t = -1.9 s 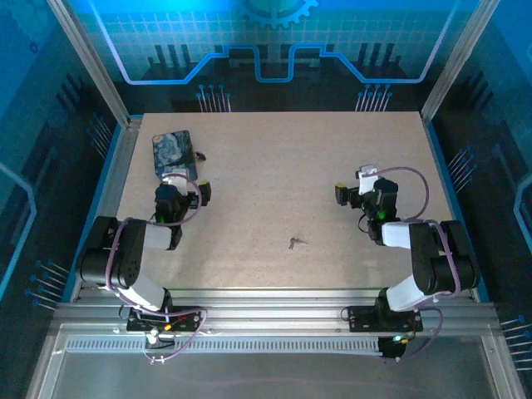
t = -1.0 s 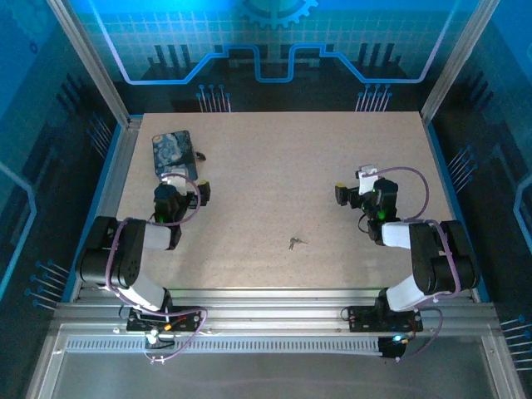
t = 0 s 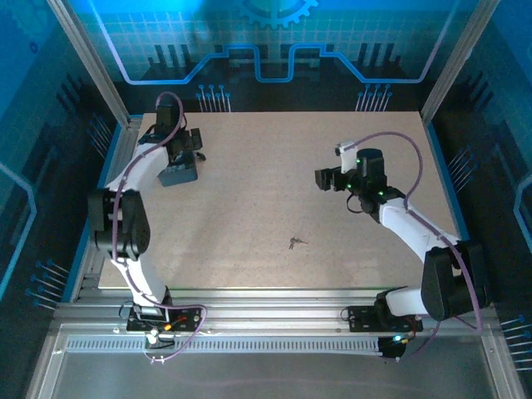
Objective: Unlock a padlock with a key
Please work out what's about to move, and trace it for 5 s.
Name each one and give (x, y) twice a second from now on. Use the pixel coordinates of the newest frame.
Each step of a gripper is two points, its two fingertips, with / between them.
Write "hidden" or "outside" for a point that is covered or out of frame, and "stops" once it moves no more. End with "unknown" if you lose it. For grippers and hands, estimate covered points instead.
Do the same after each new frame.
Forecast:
blue patterned tin box: (175, 157) (175, 157) (188, 163) (190, 164) (198, 164) (240, 166) (269, 171) (267, 170) (258, 171) (252, 172) (249, 173)
small dark padlock: (199, 155) (199, 155) hidden hidden (222, 163) (265, 164) hidden hidden hidden (270, 185) (270, 185)
robot's left gripper: (163, 139)/(191, 137) (175, 158)/(194, 160) (195, 164)/(210, 168) (158, 151)/(182, 146) (172, 159)/(192, 153) (220, 157)/(238, 162) (243, 160)/(261, 166) (212, 176)/(232, 170) (206, 181)/(225, 174) (209, 183)/(231, 178) (221, 214)/(243, 214)
robot's right gripper: (321, 167)/(346, 163) (295, 177)/(317, 172) (293, 179)/(315, 174) (290, 183)/(311, 179) (279, 188)/(299, 184) (275, 192)/(296, 189) (276, 185)/(297, 184) (273, 180)/(292, 179) (245, 194)/(262, 189) (259, 207)/(276, 202) (292, 238)/(305, 234)

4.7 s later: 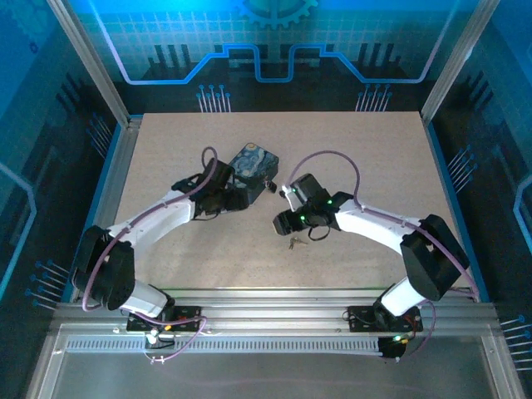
small metal keys on a ring: (296, 243) (296, 243) (296, 243) (296, 242) (294, 238) (293, 235) (291, 234) stops
robot's left gripper: (220, 201)/(241, 199) (221, 212)/(243, 212) (221, 212)/(243, 212) (230, 217)/(251, 218) (250, 221)/(267, 222) (279, 230)/(287, 230) (282, 231)/(288, 231) stops
robot's right gripper: (278, 222)/(293, 217) (293, 240)/(305, 236) (296, 238)/(303, 236) (294, 233)/(294, 233) (299, 231)/(299, 232) (297, 229)/(297, 229) (296, 230)/(296, 230) stops

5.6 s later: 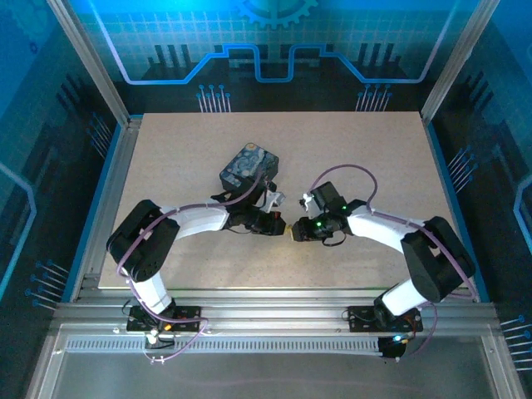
small metal keys on a ring: (289, 230) (293, 216) (293, 213) (293, 214) (292, 209) (289, 203) (288, 204) (288, 204) (288, 204) (286, 203) (284, 202)
robot's left gripper: (286, 229)/(286, 229) (288, 214)/(288, 214) (286, 211)/(286, 211) (288, 214)/(288, 214) (283, 203)/(283, 203) (282, 199)/(282, 199) (282, 201)/(282, 201) (282, 202)/(282, 202) (281, 202)/(281, 202) (272, 193)/(278, 205) (263, 187)/(273, 189)
robot's right gripper: (294, 233)/(302, 233) (301, 215)/(309, 218) (301, 208)/(308, 211) (298, 208)/(304, 210) (298, 201)/(304, 207) (298, 199)/(302, 206) (294, 193)/(297, 200) (289, 195)/(292, 200) (288, 198)/(288, 198) (288, 199)/(288, 199) (288, 194)/(288, 194)

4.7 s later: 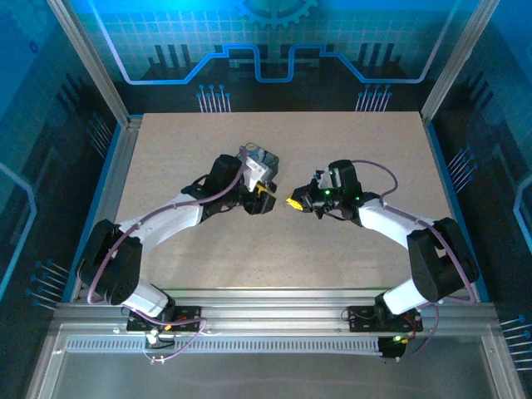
blue patterned tin box: (249, 173) (249, 173) (249, 173) (249, 173) (249, 173) (249, 173) (249, 173) (249, 173) (249, 173) (243, 167) (236, 160)
small dark padlock: (270, 185) (270, 185) (270, 185) (270, 185) (270, 185) (270, 185) (270, 185) (270, 185) (270, 185) (258, 185) (244, 184)
small metal keys on a ring: (286, 203) (282, 201) (279, 200) (277, 200) (277, 202) (278, 205) (279, 207) (278, 208) (288, 206) (296, 207) (303, 208)
robot's left gripper: (266, 189)/(275, 198) (267, 192)/(276, 191) (270, 192)/(278, 190) (270, 194)/(272, 193) (271, 193)/(271, 193) (273, 197)/(273, 197) (275, 198)/(275, 198) (276, 200)/(276, 200) (263, 192)/(271, 191) (265, 187)/(276, 185) (231, 177)/(244, 174)
robot's right gripper: (289, 197)/(289, 197) (286, 191)/(286, 191) (281, 189)/(281, 189) (275, 191)/(275, 191) (276, 191)/(276, 191) (281, 190)/(288, 193) (275, 200)/(278, 200) (280, 202)/(280, 202) (289, 203)/(289, 203) (305, 200)/(305, 200) (307, 203)/(307, 203)

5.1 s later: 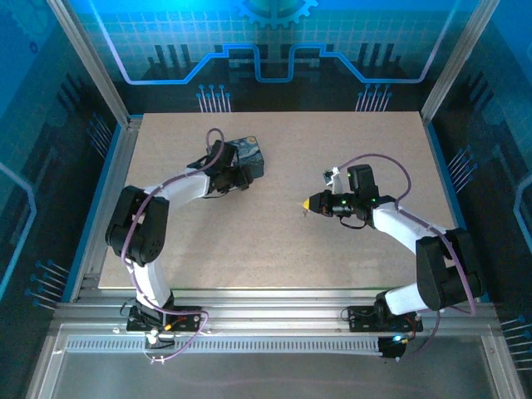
blue patterned tin box: (236, 160) (236, 160) (236, 160) (235, 159) (234, 158) (234, 158) (234, 158) (249, 166) (268, 193) (272, 198) (271, 197)
small dark padlock: (244, 184) hidden hidden (240, 181) (239, 180) (239, 180) (239, 180) (250, 190) (269, 218) (271, 223) hidden
small metal keys on a ring: (303, 208) (303, 208) (298, 208) (298, 202) (297, 201) (292, 202) (291, 199) (290, 203) (296, 205) (308, 209) (312, 211)
robot's left gripper: (233, 180)/(247, 176) (234, 184)/(249, 181) (235, 181)/(250, 178) (230, 172)/(246, 172) (220, 172)/(236, 171) (206, 161)/(225, 159) (200, 158)/(217, 155) (223, 165)/(233, 165) (240, 190)/(249, 190) (246, 202)/(263, 205) (257, 226)/(274, 231)
robot's right gripper: (307, 203)/(307, 203) (306, 203)/(306, 203) (301, 204)/(301, 204) (301, 197)/(301, 197) (300, 197)/(300, 197) (295, 198)/(295, 198) (294, 195)/(294, 195) (293, 197)/(293, 197) (299, 201)/(299, 201) (311, 204)/(311, 204) (320, 205)/(320, 205)

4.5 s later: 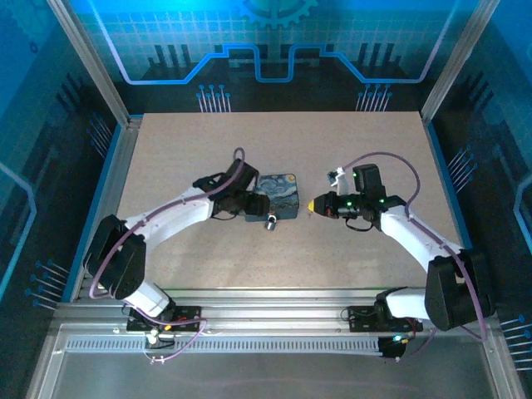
blue patterned tin box: (272, 198) (271, 197) (269, 195) (264, 192) (259, 189) (255, 188) (256, 190) (257, 193) stops
small dark padlock: (271, 223) hidden hidden hidden hidden (264, 203) stops
small metal keys on a ring: (308, 209) (312, 211) (316, 213) (315, 213) (314, 213) (310, 213) (299, 210) (288, 207) (282, 205) stops
robot's left gripper: (246, 203)/(264, 206) (257, 226)/(274, 230) (266, 216)/(281, 219) (265, 215)/(276, 216) (270, 218)/(277, 218) (269, 203)/(274, 198) (273, 200)/(276, 192) (271, 200)/(275, 193) stops
robot's right gripper: (312, 204)/(312, 204) (320, 205)/(320, 205) (320, 208)/(320, 208) (319, 209)/(319, 209) (319, 214)/(319, 214) (307, 209)/(307, 209) (297, 199)/(297, 199) (289, 204)/(289, 204) (286, 204)/(286, 204) stops

